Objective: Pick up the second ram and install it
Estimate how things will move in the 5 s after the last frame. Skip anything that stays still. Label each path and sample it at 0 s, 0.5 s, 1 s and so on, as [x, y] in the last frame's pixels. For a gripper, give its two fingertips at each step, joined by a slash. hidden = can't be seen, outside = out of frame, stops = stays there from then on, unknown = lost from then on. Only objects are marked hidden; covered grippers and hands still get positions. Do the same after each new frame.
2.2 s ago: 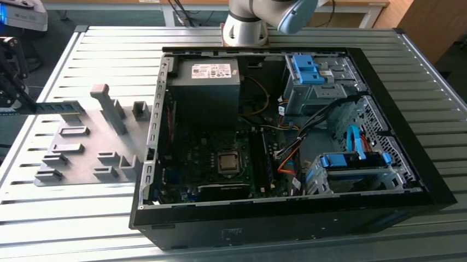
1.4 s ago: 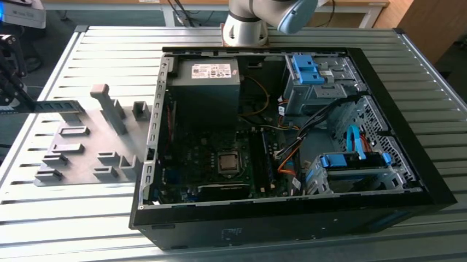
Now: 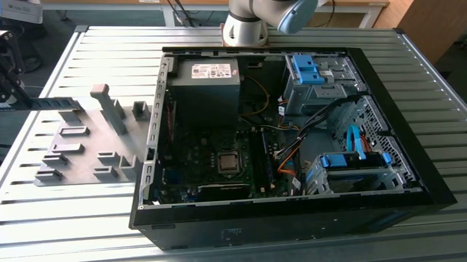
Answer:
blue RAM stick: [22, 104] [20, 103] [19, 102] [18, 100] [16, 100] [15, 98] [14, 98] [13, 96] [11, 95] stops
gripper: [31, 111]/[30, 113] [30, 110]/[29, 112] [29, 109]/[28, 111] [28, 108]/[27, 110] [27, 106]/[26, 109] [26, 105]/[25, 107] [25, 104]/[24, 106] [25, 104]/[23, 106] [24, 103]/[23, 105] [23, 102]/[21, 104] [21, 101]/[20, 103]

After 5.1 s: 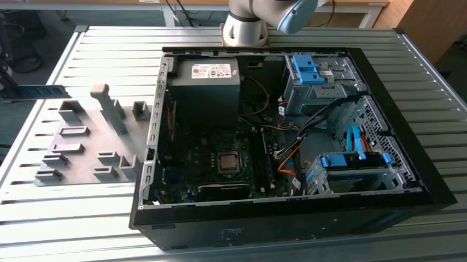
blue RAM stick: [9, 92] [7, 91] [6, 89] [5, 87] [4, 86] [3, 84] [1, 82] [1, 81] [0, 79] stops
gripper: [21, 100]/[20, 102] [19, 99]/[18, 101] [18, 97]/[17, 99] [16, 96]/[15, 98] [15, 94]/[14, 96] [13, 92]/[12, 95] [12, 91]/[11, 93] [10, 90]/[9, 92] [9, 88]/[8, 90] [8, 87]/[6, 89] [6, 86]/[5, 88]

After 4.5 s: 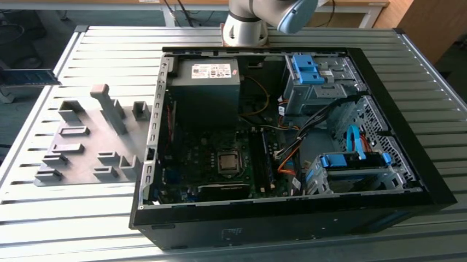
blue RAM stick: [0, 77] [0, 76] [0, 74] [0, 73] [0, 71] [0, 70] [0, 68] [0, 66] [0, 64] stops
gripper: [8, 87]/[6, 89] [6, 86]/[5, 88] [5, 84]/[4, 86] [4, 83]/[2, 85] [2, 81]/[1, 83] [1, 80]/outside outside outside outside outside outside

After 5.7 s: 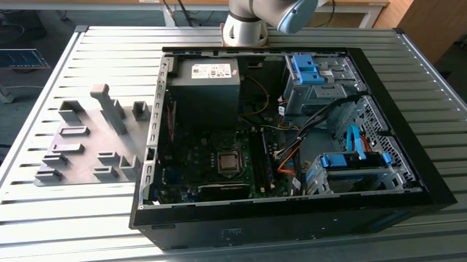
blue RAM stick: [0, 59] [0, 57] [0, 55] [0, 53] [0, 51] stops
gripper: outside outside outside outside outside outside outside outside outside outside [1, 60]/outside

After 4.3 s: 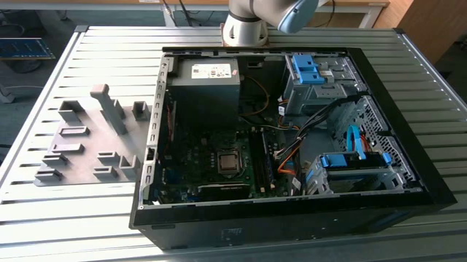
gripper: outside outside [3, 60]/[1, 63] [6, 60]/[4, 63] [8, 60]/[7, 63] [11, 60]/[9, 63] [12, 60]/[11, 63] [14, 60]/[13, 63] [16, 60]/[15, 62] stops

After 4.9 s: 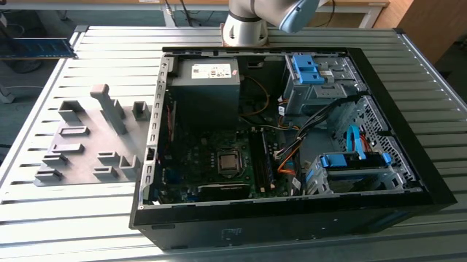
blue RAM stick: [6, 49] [7, 49] [9, 49] [10, 49] [12, 49] [13, 49] [14, 49] [16, 49] [17, 49] stops
gripper: [19, 60]/[17, 62] [20, 60]/[19, 62] [21, 60]/[20, 62] [23, 60]/[21, 62] [24, 60]/[23, 62] [25, 60]/[24, 62] [27, 60]/[25, 62] [28, 60]/[27, 62] [30, 60]/[29, 62] stops

